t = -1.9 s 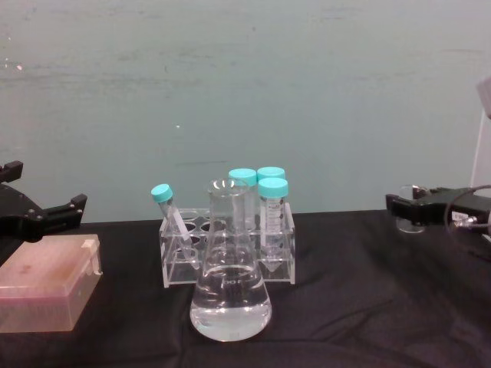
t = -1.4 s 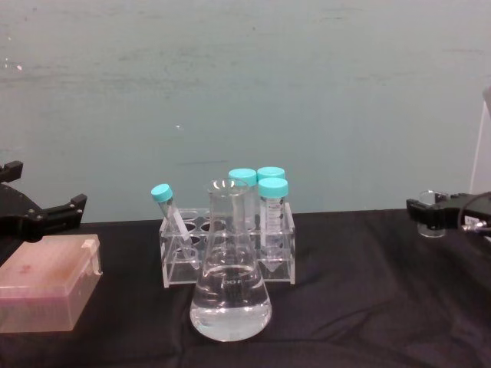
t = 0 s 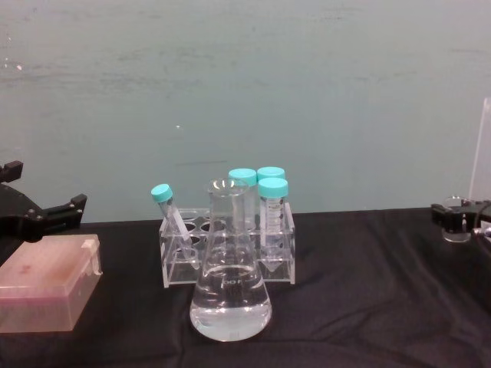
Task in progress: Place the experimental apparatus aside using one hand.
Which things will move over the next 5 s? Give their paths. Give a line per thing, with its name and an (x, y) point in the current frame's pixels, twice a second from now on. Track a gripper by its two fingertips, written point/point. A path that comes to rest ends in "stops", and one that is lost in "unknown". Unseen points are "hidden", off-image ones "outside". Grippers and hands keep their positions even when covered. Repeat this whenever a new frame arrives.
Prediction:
small glass beaker: (456, 219) (456, 221) (454, 221) (454, 221) (454, 221) (452, 224) (450, 230) stops
robot's right gripper: (437, 209)/(463, 204) (437, 210)/(463, 205) (436, 212)/(462, 207) (434, 211)/(460, 207) (434, 211)/(460, 206) (432, 212)/(463, 206) (422, 214)/(474, 205) (422, 214)/(474, 205) (412, 196)/(464, 183) (393, 181)/(443, 163) (363, 195)/(409, 170)

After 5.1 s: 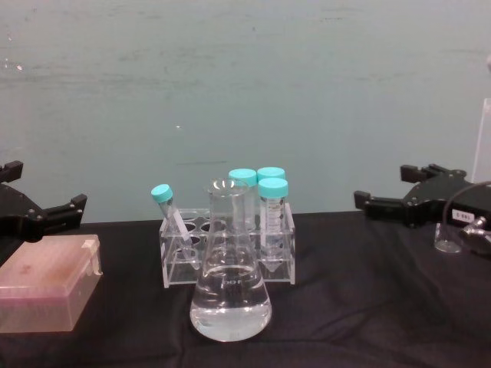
robot's right gripper: (359, 197)/(403, 171) (332, 204)/(371, 176) (304, 213)/(336, 184) (278, 224)/(307, 192) (260, 223)/(287, 191) (248, 223)/(275, 190) (231, 221)/(257, 188) (210, 214)/(238, 184) (199, 217)/(228, 188) (192, 219)/(222, 191) (190, 225)/(219, 196)

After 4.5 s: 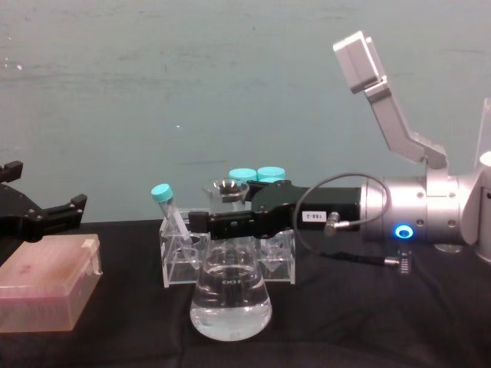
conical glass flask with clear liquid: (230, 268) (230, 268) (230, 268) (230, 268) (230, 267) (232, 265) (235, 263) (246, 260) (278, 251) (329, 238) (374, 228)
robot's right gripper: (192, 219)/(222, 191) (190, 225)/(219, 196) (191, 229)/(220, 199) (191, 229)/(220, 199) (195, 223)/(215, 203) (199, 220)/(212, 206) (202, 217)/(215, 203) (212, 213)/(225, 201) (240, 208)/(253, 196) (288, 200)/(303, 189) (350, 182)/(367, 172)

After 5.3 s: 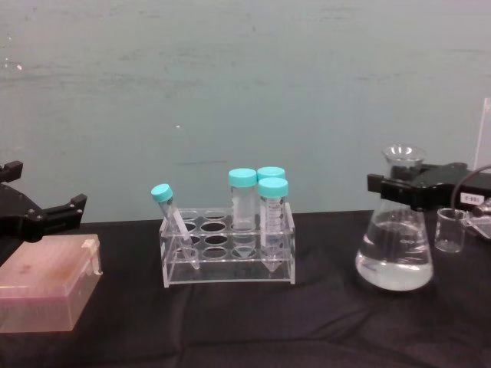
conical glass flask with clear liquid: (397, 225) (423, 225) (444, 223) (459, 223) (472, 222) (476, 223) (476, 226) stops
robot's right gripper: (372, 180)/(390, 171) (398, 180)/(417, 172) (421, 177)/(441, 169) (434, 178)/(455, 171) (450, 177)/(471, 170) (453, 177)/(475, 170) (454, 181)/(475, 174) (455, 180)/(477, 174) (455, 180)/(476, 174) (454, 180)/(476, 173) (443, 183)/(487, 170)

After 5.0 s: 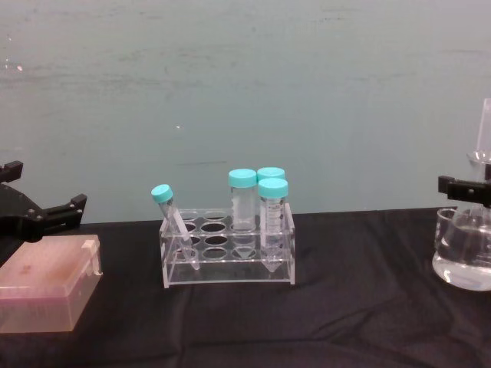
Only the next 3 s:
robot's right gripper: (443, 183)/(487, 170) (442, 184)/(489, 170) (451, 169)/outside (452, 154)/outside (422, 122)/(469, 101) (411, 155)/(452, 130) (442, 236)/(478, 206)

